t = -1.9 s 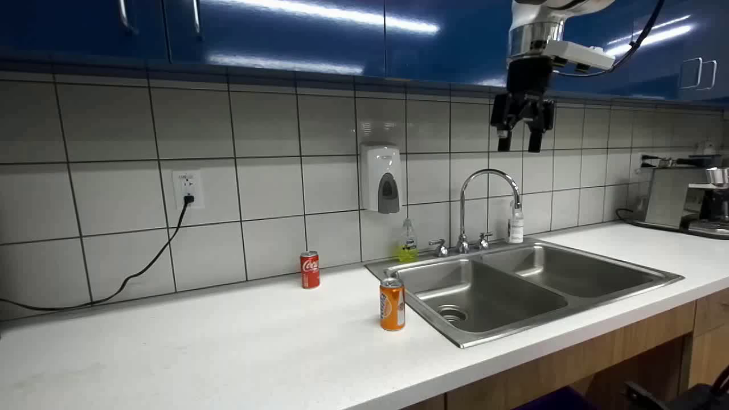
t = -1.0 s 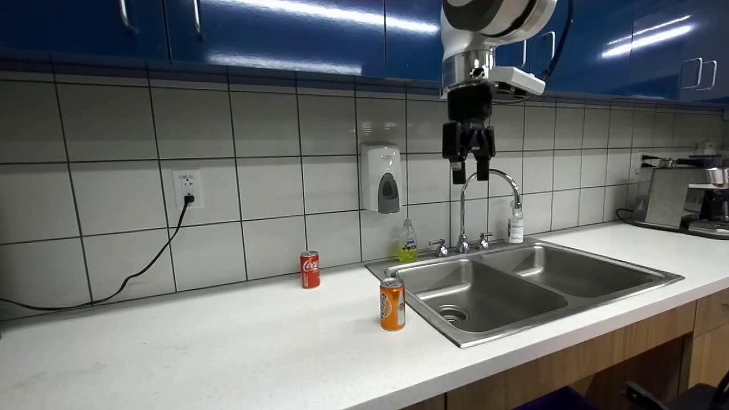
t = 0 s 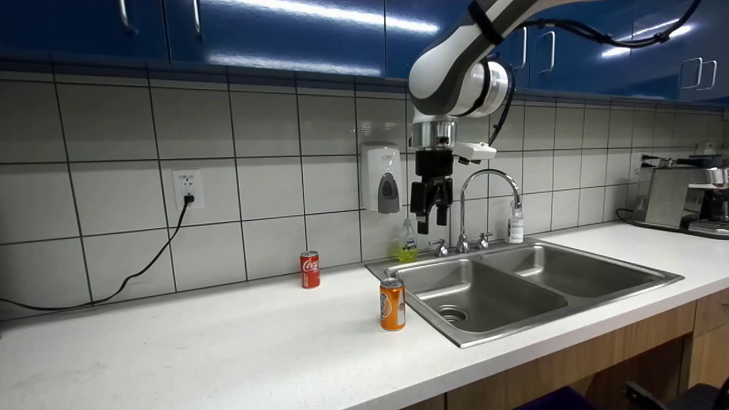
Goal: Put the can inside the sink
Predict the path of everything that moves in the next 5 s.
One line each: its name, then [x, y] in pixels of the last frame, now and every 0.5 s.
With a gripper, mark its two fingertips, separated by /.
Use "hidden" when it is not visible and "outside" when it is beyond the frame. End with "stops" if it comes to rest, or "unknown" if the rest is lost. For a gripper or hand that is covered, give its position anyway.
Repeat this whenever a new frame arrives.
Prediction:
gripper: [440, 224]/[425, 232] [430, 250]/[415, 260] [417, 263]/[403, 272] [411, 274]/[398, 284] [406, 279]/[393, 290] [405, 277]/[391, 288] [400, 280]/[386, 291] [398, 282]/[384, 293] [399, 286]/[385, 298] [398, 288]/[385, 299] [396, 293]/[387, 300]

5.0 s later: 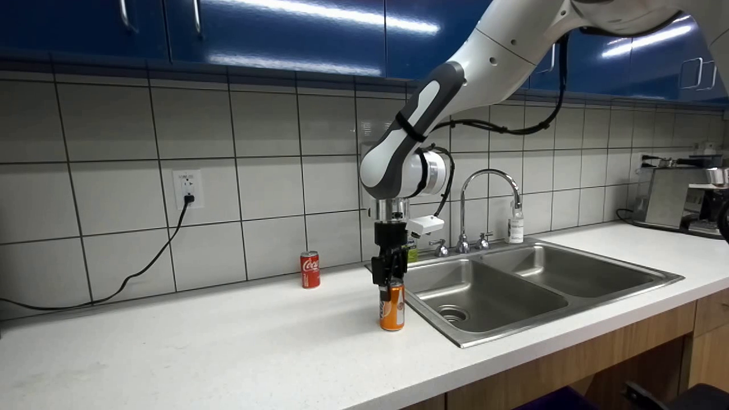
orange Fanta can: [392, 305] [389, 294] [393, 284] [409, 277] [435, 273] [457, 275] [472, 290] [488, 305] [489, 314] stops
gripper: [396, 293]/[387, 300] [395, 285]/[386, 293] [394, 272]/[385, 280] [413, 264]/[404, 271] [440, 260]/[429, 267] [467, 261]/[455, 266] [487, 272]/[475, 277] [494, 296]/[481, 301] [494, 306]/[482, 312] stops

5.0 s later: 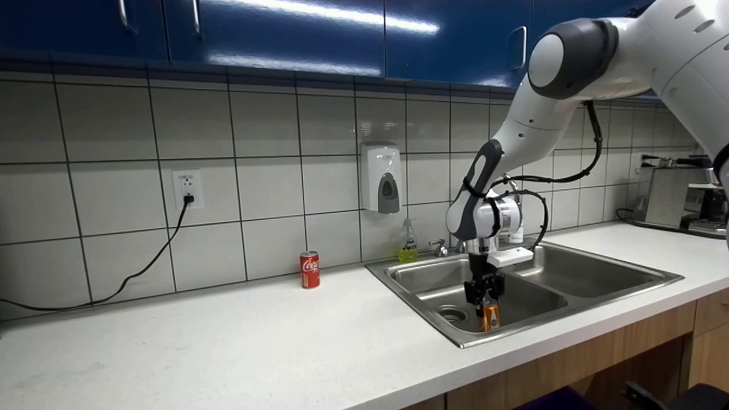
gripper: [494, 311]/[482, 317] [494, 312]/[482, 317] [497, 307]/[478, 315] [492, 291]/[473, 299] [486, 272]/[467, 279] [485, 256]/[465, 263] [490, 241]/[469, 247] [499, 232]/[477, 237] [513, 224]/[489, 229] stops

